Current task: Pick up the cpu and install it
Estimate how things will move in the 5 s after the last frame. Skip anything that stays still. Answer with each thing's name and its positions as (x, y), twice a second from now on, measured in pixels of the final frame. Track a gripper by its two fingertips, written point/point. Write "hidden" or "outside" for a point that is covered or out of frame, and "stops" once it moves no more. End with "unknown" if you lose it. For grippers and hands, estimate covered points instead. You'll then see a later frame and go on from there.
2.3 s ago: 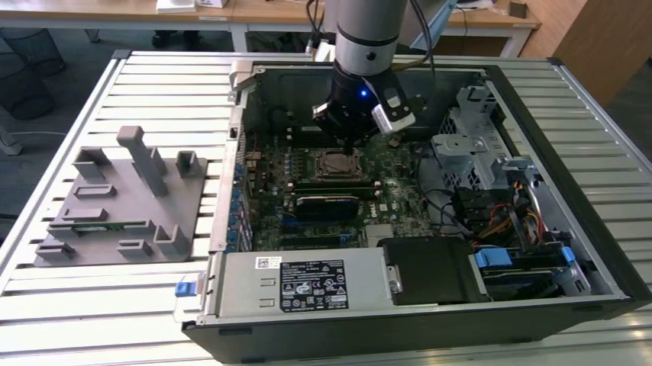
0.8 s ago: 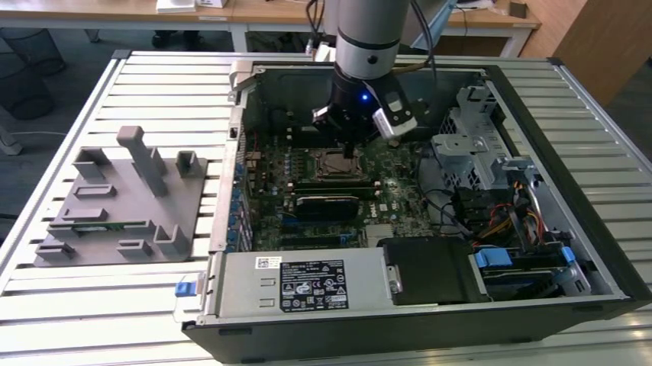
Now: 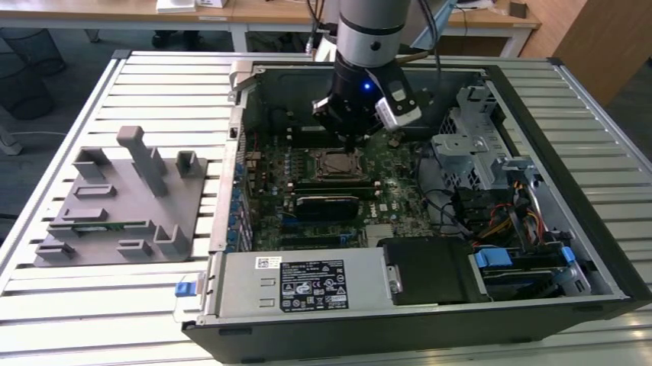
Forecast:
gripper: (347, 154)/(347, 154) (347, 160)/(347, 160) (347, 164)/(346, 164) (345, 165)/(345, 165) (342, 168)/(341, 168) (336, 170)/(335, 170) (333, 171)/(333, 171) (329, 173)/(329, 173) (327, 175)/(327, 175) stops

